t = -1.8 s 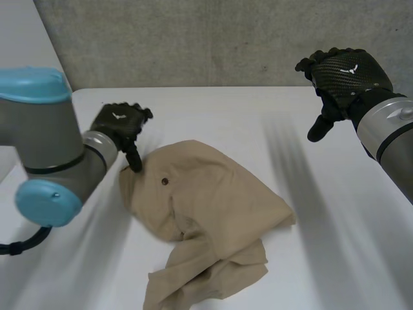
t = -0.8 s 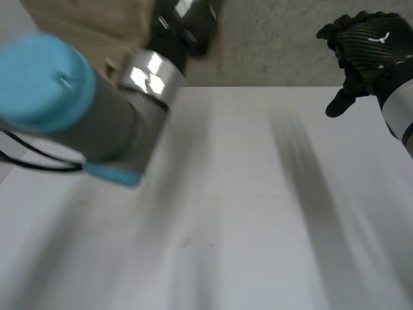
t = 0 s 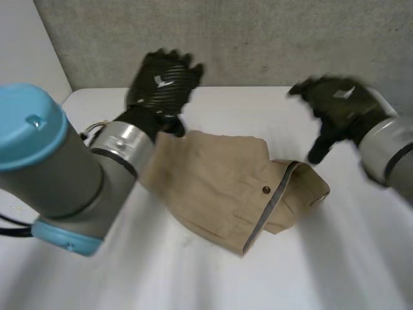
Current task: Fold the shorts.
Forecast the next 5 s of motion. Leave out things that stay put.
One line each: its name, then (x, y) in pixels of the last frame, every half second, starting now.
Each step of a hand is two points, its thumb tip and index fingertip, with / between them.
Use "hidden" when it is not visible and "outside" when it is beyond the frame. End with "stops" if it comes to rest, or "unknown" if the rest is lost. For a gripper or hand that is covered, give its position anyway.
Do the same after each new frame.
khaki shorts: (225, 183) (225, 183) (226, 179) (226, 181) (226, 181) (232, 175) (238, 171) (242, 165) (231, 140) (196, 94) (142, 88)
left robot hand: (181, 133)/(200, 70) (128, 160)/(135, 110) (127, 165)/(133, 114) (124, 169)/(131, 117) (123, 172)/(130, 120) (123, 179)/(129, 127) (126, 184)/(131, 141) (138, 170)/(142, 156) (123, 93)/(127, 80) (110, 31)/(115, 18) outside
right robot hand: (312, 160)/(290, 92) (234, 246)/(221, 197) (243, 228)/(231, 196) (248, 260)/(234, 212) (243, 260)/(230, 214) (256, 209)/(240, 174) (271, 164)/(255, 137) (295, 130)/(286, 109) (314, 78)/(306, 60) (329, 36)/(322, 21) outside

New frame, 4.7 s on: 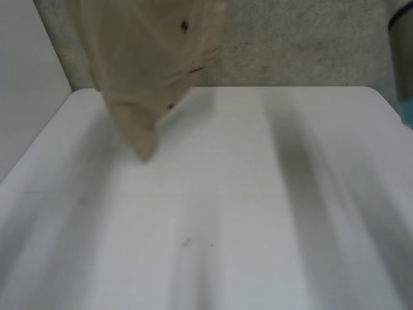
khaki shorts: (143, 42) (140, 119) (138, 157) (154, 153) (230, 161) (218, 52) (213, 132) (224, 168) (234, 203) (239, 189) (243, 181)
left robot hand: outside (86, 54)/(82, 42) (98, 64)/(96, 54) (106, 67)/(104, 56) (117, 123)/(119, 111) outside (132, 158)/(137, 145) (152, 158)/(157, 145) (171, 157)/(177, 144) (188, 138)/(199, 96) (190, 136)/(203, 75)
right robot hand: outside (243, 196)/(225, 143) (241, 209)/(228, 152) (230, 215)/(223, 164) (332, 100)/(319, 81) outside (282, 147)/(272, 130) (303, 177)/(290, 160) (325, 206)/(309, 189) (331, 159)/(321, 120) (318, 138)/(310, 92)

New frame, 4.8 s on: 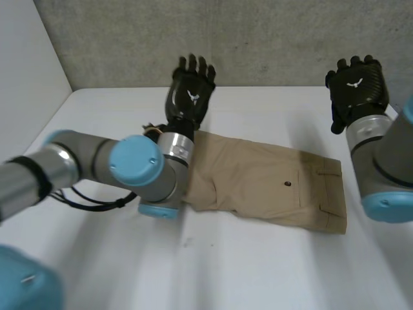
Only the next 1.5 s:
left robot hand: (197, 127)/(212, 67) (179, 151)/(191, 87) (161, 175)/(169, 107) (150, 190)/(157, 119)
right robot hand: (336, 130)/(328, 79) (291, 149)/(283, 113) (247, 168)/(238, 146) (220, 180)/(210, 167)

